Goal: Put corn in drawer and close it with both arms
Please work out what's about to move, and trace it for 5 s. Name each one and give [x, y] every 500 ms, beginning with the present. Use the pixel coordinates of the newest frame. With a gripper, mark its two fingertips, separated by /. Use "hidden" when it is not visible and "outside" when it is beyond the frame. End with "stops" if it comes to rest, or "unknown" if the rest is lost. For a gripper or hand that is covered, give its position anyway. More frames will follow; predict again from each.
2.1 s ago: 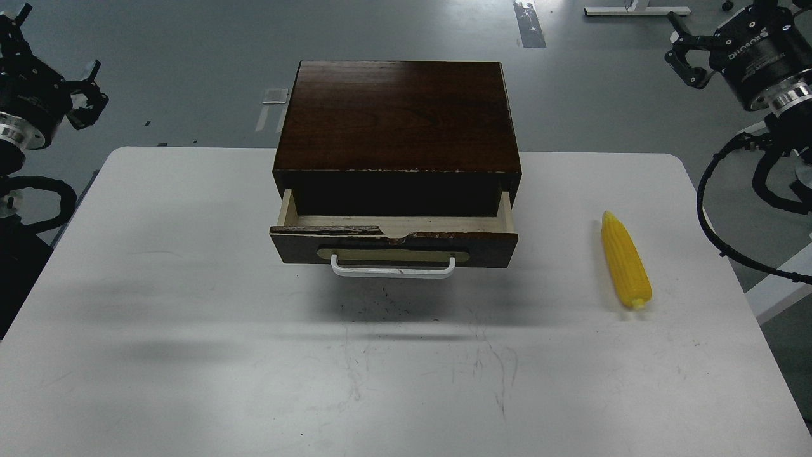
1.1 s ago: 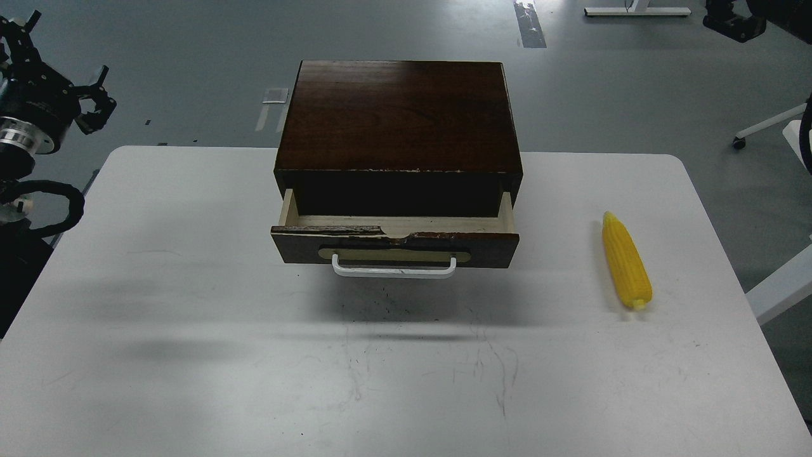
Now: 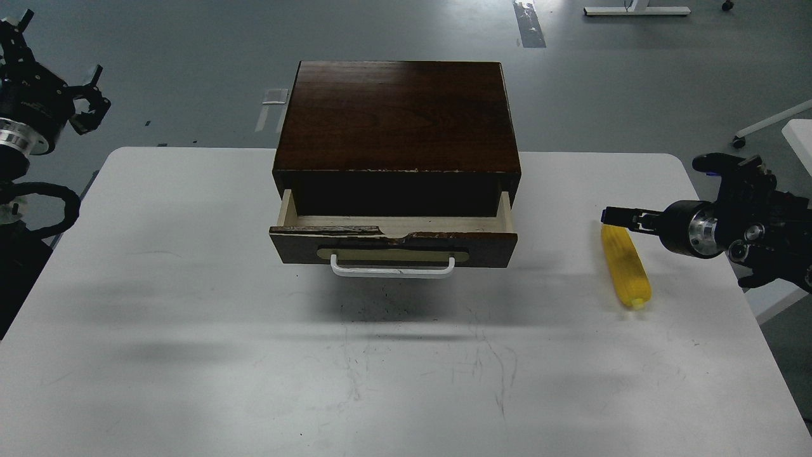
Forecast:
yellow corn cob: [625, 261] [622, 261] [612, 170] [575, 60] [403, 70] [387, 162] [380, 201] [391, 208] [395, 217] [395, 223] [395, 223]
robot's left gripper: [21, 15]/[87, 63] [13, 21]/[79, 69] outside/[66, 69] outside/[51, 65] outside/[50, 67] outside/[42, 73] outside/[37, 88] outside/[28, 87] outside/[39, 77] outside [415, 1]/[396, 36]
robot's right gripper: [608, 212]/[648, 221] [601, 243]/[624, 248] [631, 201]/[635, 202] [558, 17]/[561, 16] [385, 69]/[387, 65] [372, 190]/[373, 185] [375, 224]/[378, 183] [394, 215]/[400, 170] [376, 28]/[429, 23] outside outside/[705, 13]

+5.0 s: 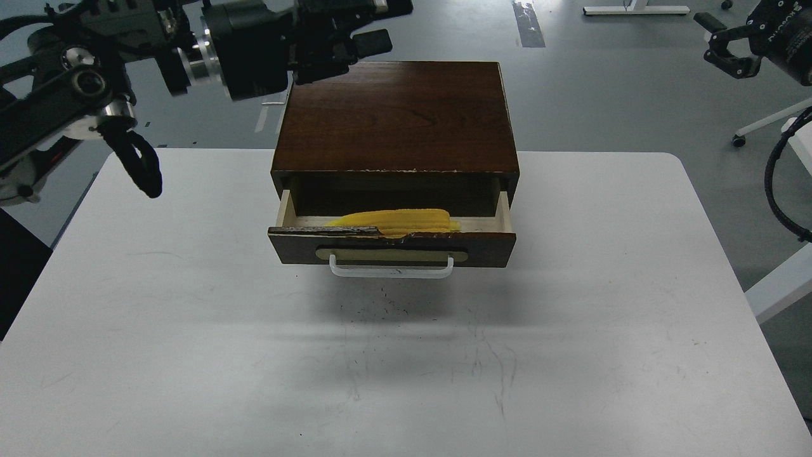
yellow corn cob: [395, 223] [395, 223] [395, 223] [395, 223] [395, 221] [395, 217] [395, 206] [395, 193] hidden hidden hidden
dark wooden drawer with white handle: [395, 228] [395, 228] [395, 228] [395, 228] [395, 227] [395, 223] [395, 213] [396, 201] [396, 192] stops
robot's left gripper: [419, 9]/[400, 42] [436, 196]/[418, 178] [419, 265]/[419, 265] [394, 291]/[394, 291] [383, 288]/[383, 288] [371, 270]/[371, 270] [358, 251]/[358, 251] [357, 242]/[357, 242] [361, 226]/[361, 226] [358, 223]/[358, 223] [369, 215]/[369, 215]
robot's right gripper: outside/[705, 15] outside/[708, 40] outside/[721, 53] [747, 70]/[689, 114] [756, 80]/[697, 122] [760, 76]/[701, 119] [759, 78]/[700, 120] [761, 78]/[702, 121] stops

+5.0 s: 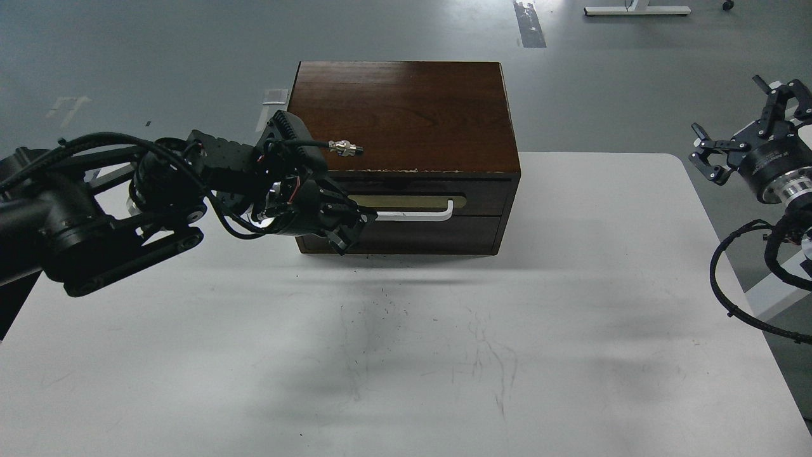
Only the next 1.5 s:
robot's left gripper: [370, 215]/[370, 215] [397, 156]/[395, 155] outside [51, 41]/[116, 84]
robot's right gripper: [760, 84]/[701, 126] [770, 78]/[709, 121] [799, 52]/[730, 95] [772, 59]/[705, 98]

